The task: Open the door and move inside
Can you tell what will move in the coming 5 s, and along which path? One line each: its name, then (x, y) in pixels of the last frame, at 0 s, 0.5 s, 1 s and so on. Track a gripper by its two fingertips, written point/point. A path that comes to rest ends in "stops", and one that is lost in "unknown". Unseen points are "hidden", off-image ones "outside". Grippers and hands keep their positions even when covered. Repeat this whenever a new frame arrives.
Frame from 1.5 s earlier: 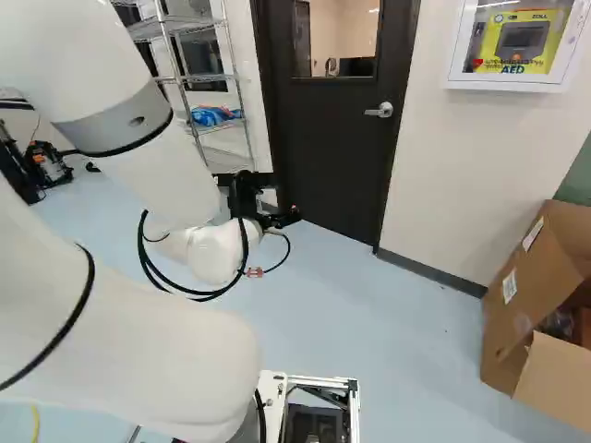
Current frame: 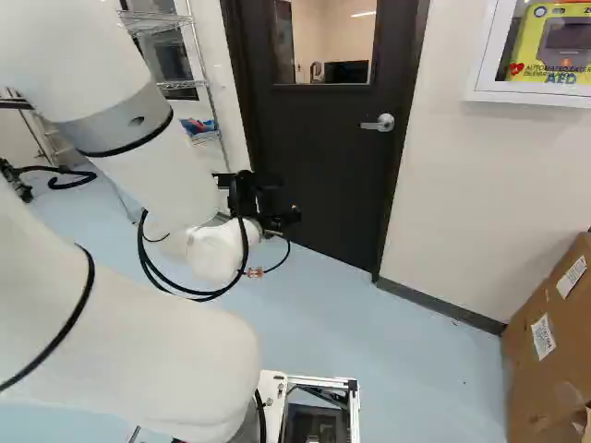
dark door with window and lever handle: (322, 127) (293, 132) (264, 137) (244, 141) stops
black robot gripper: (293, 209)/(299, 213) (293, 209)/(299, 213) (293, 209)/(299, 213) (293, 209)/(299, 213) (293, 209)/(299, 213) (293, 205)/(300, 209) (294, 192)/(301, 197) (295, 177)/(301, 182) (296, 164)/(302, 169) (297, 150)/(303, 155) (301, 138)/(307, 142)

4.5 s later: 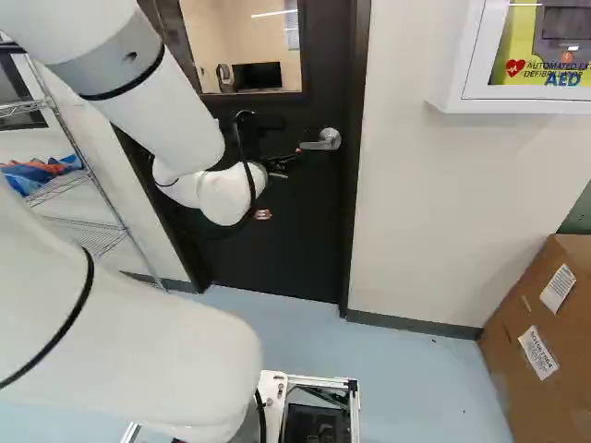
black robot gripper: (297, 150)/(303, 155) (301, 138)/(307, 142) (306, 127)/(311, 132) (308, 124)/(313, 129) (309, 124)/(314, 129) (310, 133)/(316, 138) (310, 142)/(316, 147) (310, 152)/(316, 157) (310, 163)/(316, 167) (310, 170)/(316, 173) (310, 170)/(315, 173)

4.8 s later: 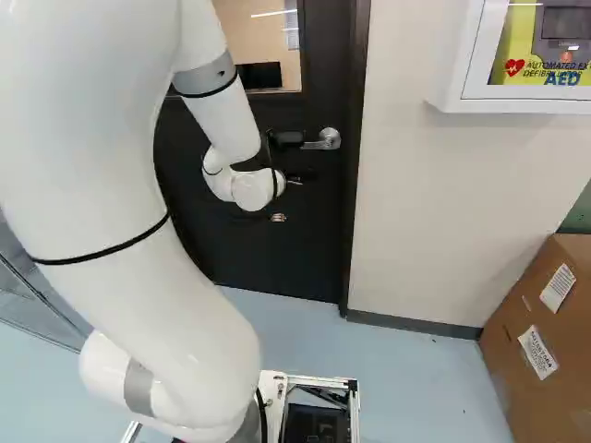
black robot gripper: (310, 171)/(316, 174) (308, 168)/(314, 172) (308, 157)/(314, 161) (308, 145)/(315, 150) (308, 134)/(315, 138) (312, 132)/(318, 137) (315, 130)/(321, 135) (316, 135)/(323, 139) (317, 144)/(323, 148) (318, 153)/(324, 157) (321, 158)/(326, 161)

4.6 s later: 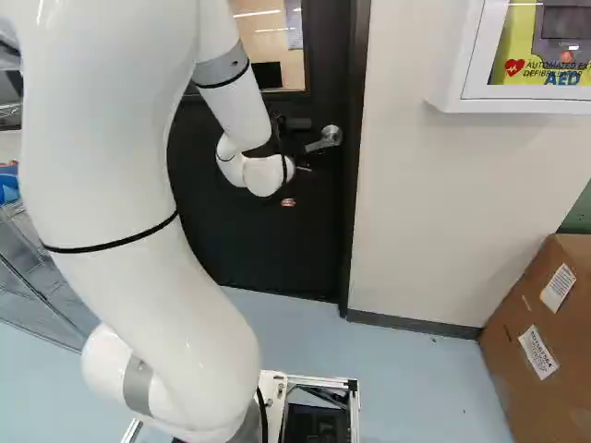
black robot gripper: (319, 155)/(324, 159) (321, 158)/(327, 162) (324, 161)/(329, 165) (326, 162)/(330, 166) (325, 159)/(330, 163) (325, 156)/(330, 159) (324, 154)/(328, 158) (322, 154)/(326, 157) (318, 153)/(322, 156) (304, 150)/(309, 153) (290, 146)/(295, 149)

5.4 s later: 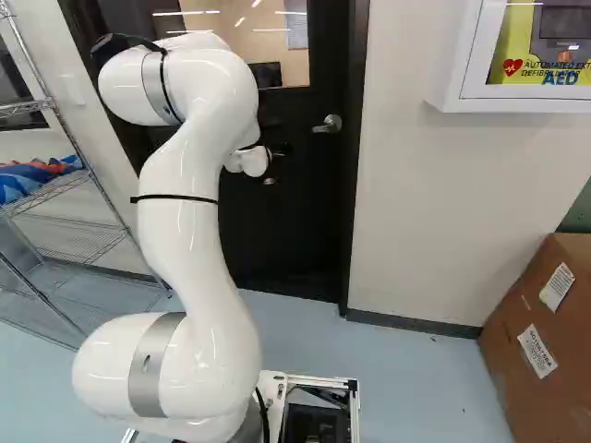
black robot gripper: (285, 145)/(291, 148) (283, 144)/(289, 147) (281, 144)/(287, 146) (281, 145)/(286, 148) (281, 148)/(287, 151) (282, 151)/(288, 154) (284, 156)/(289, 159) (286, 161)/(292, 163) (290, 166)/(296, 169) (295, 172)/(301, 175) (298, 175)/(305, 178)

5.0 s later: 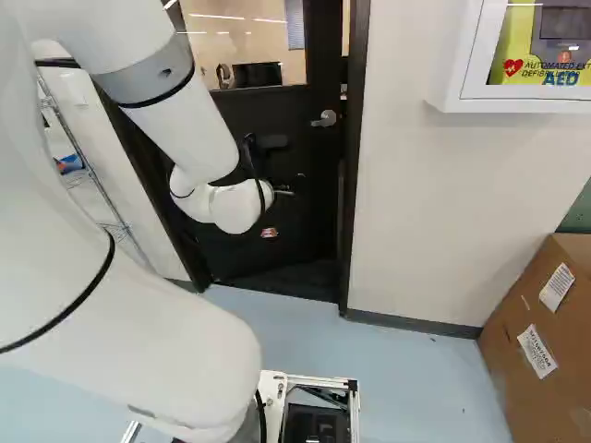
dark door with window and lever handle: (245, 134) (245, 134) (250, 136) (259, 137) (264, 140) (265, 142) (268, 146) (272, 149) (276, 152) (281, 156) (281, 157)

